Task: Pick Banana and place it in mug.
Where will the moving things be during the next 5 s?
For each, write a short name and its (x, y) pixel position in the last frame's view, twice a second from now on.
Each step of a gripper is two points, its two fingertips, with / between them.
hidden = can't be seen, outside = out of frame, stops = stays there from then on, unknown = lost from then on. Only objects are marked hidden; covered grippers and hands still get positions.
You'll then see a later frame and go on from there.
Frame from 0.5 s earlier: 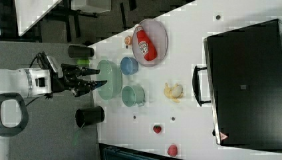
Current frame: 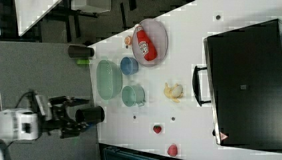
peeled toy banana: (174, 92) (174, 92) (174, 92) (174, 92) (168, 93) (162, 93) (141, 92) (111, 89) (107, 97) (103, 104) (108, 106)
black robot gripper: (89, 101)/(95, 123) (116, 98)/(122, 114) (142, 95)/(148, 106) (169, 91)/(175, 97) (167, 92)/(172, 95) (164, 92)/(167, 95) (144, 91)/(148, 92) (115, 89)/(119, 90) (111, 96)/(115, 98) (107, 103)/(110, 105) (112, 105)/(115, 107)

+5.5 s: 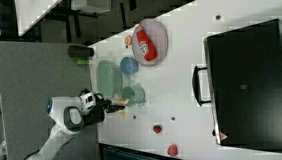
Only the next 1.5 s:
peeled toy banana: (119, 105) (133, 96) stops
black robot gripper: (122, 104)/(125, 107) (110, 95)/(119, 103) (102, 89)/(111, 103) (97, 90)/(106, 115)

